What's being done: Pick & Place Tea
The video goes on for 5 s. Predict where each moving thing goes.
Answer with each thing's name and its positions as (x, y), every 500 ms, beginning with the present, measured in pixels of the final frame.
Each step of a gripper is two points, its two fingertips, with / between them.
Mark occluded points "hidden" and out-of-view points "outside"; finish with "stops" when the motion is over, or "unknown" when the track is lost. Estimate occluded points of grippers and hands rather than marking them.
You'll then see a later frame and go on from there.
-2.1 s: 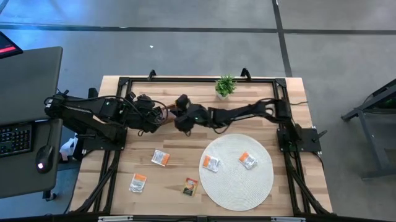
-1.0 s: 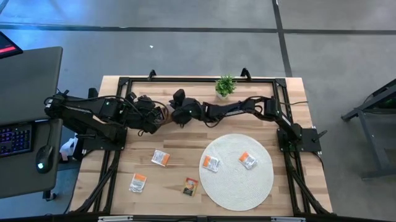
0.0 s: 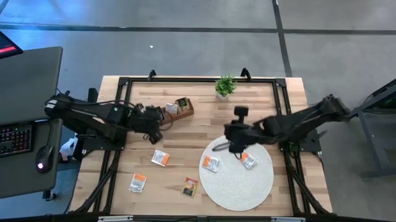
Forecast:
white and orange tea bag: (161, 158) (161, 158) (161, 158) (164, 147) (167, 133) (172, 115) (176, 112) hidden hidden hidden hidden
robot's left gripper: (157, 120)/(160, 125) (146, 148)/(151, 151) (150, 153)/(155, 156) (152, 155)/(156, 158) (162, 145)/(163, 146) (168, 109)/(168, 109) (166, 107)/(166, 108) (167, 105)/(168, 110) (167, 100)/(171, 107) stops
robot's right gripper: (224, 126)/(224, 126) (206, 142)/(206, 142) (200, 141)/(200, 141) (199, 138)/(199, 138) (200, 139)/(200, 138) (200, 139)/(200, 139) (200, 139)/(200, 139) (200, 139)/(200, 139) (201, 150)/(201, 149) (216, 162)/(216, 157) (218, 163)/(219, 159)

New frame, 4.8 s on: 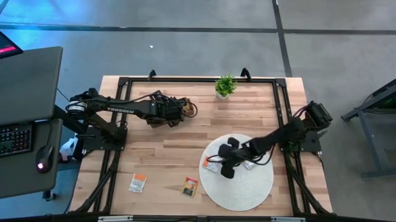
white and orange tea bag: (211, 163) (211, 163) (209, 161) (206, 158) (205, 151) (204, 146) hidden hidden hidden hidden hidden
robot's left gripper: (168, 100)/(172, 107) (168, 100)/(172, 107) (168, 100)/(172, 107) (169, 103)/(173, 110) (186, 125)/(188, 131) (198, 133)/(199, 139) (201, 137)/(202, 141) (201, 136)/(202, 140) (202, 134)/(202, 136) stops
robot's right gripper: (218, 162)/(219, 158) (219, 165)/(220, 161) (217, 162)/(217, 160) (212, 157)/(212, 157) (206, 140)/(206, 140) (204, 138)/(204, 138) (204, 136)/(204, 136) (204, 132)/(204, 132) stops

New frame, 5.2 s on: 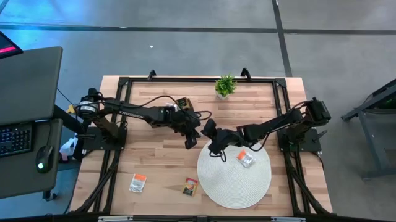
robot's left gripper: (200, 136)/(200, 136) (196, 123)/(196, 123) (164, 108)/(164, 108) (171, 117)/(171, 117) (173, 119)/(173, 119) (171, 111)/(171, 111) (173, 113)/(173, 113) (170, 114)/(170, 114) (170, 114)/(170, 114) (166, 109)/(168, 111) (161, 102)/(165, 105)
robot's right gripper: (202, 133)/(201, 132) (215, 113)/(214, 110) (230, 105)/(231, 101) (206, 132)/(205, 127) (203, 132)/(203, 127) stops

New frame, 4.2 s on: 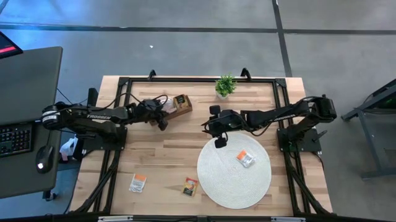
robot's left gripper: (169, 113)/(169, 113) (162, 104)/(166, 107) (164, 104)/(167, 106) (169, 108)/(170, 111) (170, 113)/(172, 117) stops
robot's right gripper: (202, 131)/(201, 126) (202, 131)/(201, 126) (202, 131)/(201, 126) (203, 136)/(202, 131) (245, 157)/(245, 152) (255, 162)/(258, 158) (254, 163)/(258, 160) (253, 163)/(257, 161) (251, 158)/(254, 156) (248, 153)/(251, 151) (247, 154)/(250, 152)

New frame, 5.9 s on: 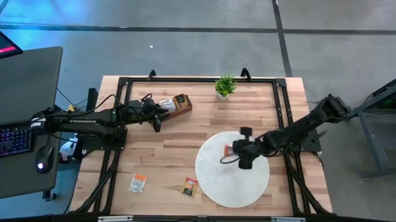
white and orange tea bag: (231, 150) (209, 128) (187, 116) (179, 116) (177, 115) (174, 114) (171, 111) (168, 109) (168, 107) stops
robot's left gripper: (169, 111)/(171, 114) (169, 111)/(170, 114) (168, 108)/(170, 111) (175, 116)/(176, 119) (175, 118)/(177, 121) (176, 119)/(176, 120) (176, 117)/(176, 118) (168, 112)/(169, 112) (167, 109)/(167, 109) (168, 109)/(169, 110) (168, 106)/(171, 109)
robot's right gripper: (235, 148)/(235, 148) (206, 125)/(206, 125) (186, 113)/(186, 113) (178, 117)/(178, 117) (178, 117)/(178, 117) (177, 116)/(177, 116) (180, 115)/(178, 115) (186, 104)/(186, 102) (182, 113)/(182, 113) (181, 119)/(181, 119) (181, 120)/(181, 119)

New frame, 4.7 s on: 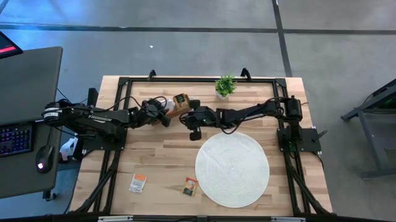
robot's right gripper: (181, 120)/(181, 119) (181, 123)/(181, 123) (180, 117)/(180, 117) (189, 130)/(189, 130) (195, 129)/(195, 129) stops

